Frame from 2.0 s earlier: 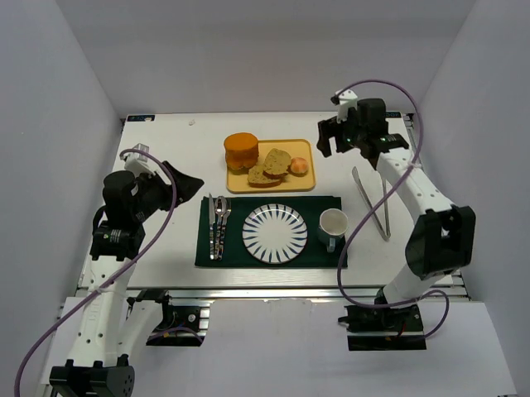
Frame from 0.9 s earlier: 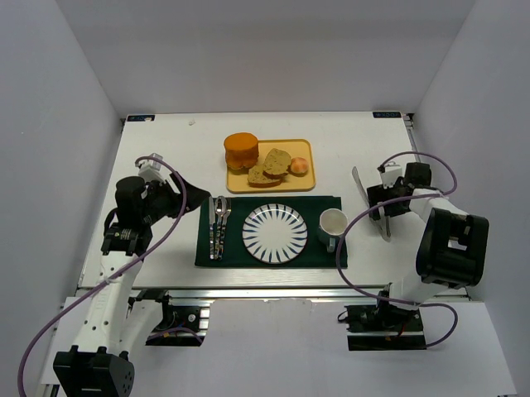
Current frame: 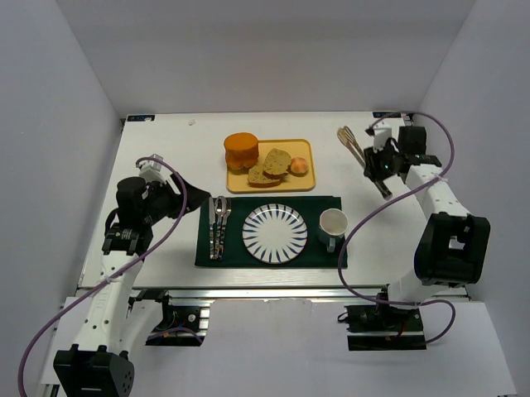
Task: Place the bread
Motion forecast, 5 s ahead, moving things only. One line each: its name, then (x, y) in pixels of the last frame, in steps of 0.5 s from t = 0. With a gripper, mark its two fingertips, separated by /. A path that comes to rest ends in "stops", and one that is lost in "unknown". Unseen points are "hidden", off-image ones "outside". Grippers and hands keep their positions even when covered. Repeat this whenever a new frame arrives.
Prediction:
metal tongs: (364, 162) (326, 160) (300, 176) (300, 174) (300, 175) (298, 178) (301, 225) (297, 220) (288, 189) (288, 180) (291, 174)
seeded bread slice: (277, 163) (277, 163) (277, 163) (277, 163) (275, 163) (269, 165) (268, 223) (269, 227) stops
robot's right gripper: (365, 174)/(372, 170) (327, 167)/(335, 160) (303, 185)/(308, 175) (304, 183)/(308, 172) (309, 180)/(309, 179) (311, 183)/(312, 180) (315, 227)/(315, 221) (310, 229)/(310, 218) (290, 189)/(291, 181) (290, 187)/(293, 177) (295, 184)/(296, 181)

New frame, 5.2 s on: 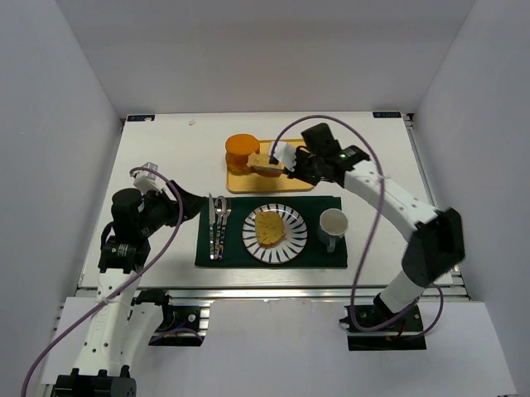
metal tongs: (293, 172) (297, 203) (300, 223) (287, 204) (265, 162) (269, 159) (283, 157) (297, 175) (309, 205) (305, 221) (305, 224)
seeded bread slice: (265, 165) (268, 198) (272, 225) stops
round orange loaf: (243, 154) (243, 155) (243, 155) (243, 155) (243, 155) (243, 155) (249, 153) (260, 173) (271, 205) (270, 218) (268, 220)
robot's right gripper: (299, 177)/(300, 173) (318, 219)/(318, 215) (314, 235)/(313, 222) (294, 201)/(295, 189) (270, 167)/(273, 156) (277, 164)/(278, 161) (287, 155)/(288, 152) (316, 194)/(317, 190) (323, 210)/(324, 206) (324, 225)/(324, 220) (325, 234)/(325, 220)

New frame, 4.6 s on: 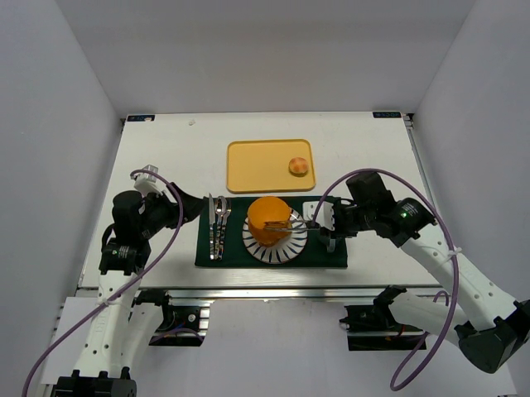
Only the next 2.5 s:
metal tongs: (305, 226) (306, 223) (306, 219) (333, 188) (363, 187) (376, 197)
robot's right gripper: (325, 229)/(325, 220) (326, 234)/(325, 219) (323, 226)/(324, 212) (319, 205)/(322, 193) (382, 192)/(388, 191) (371, 211)/(387, 209)

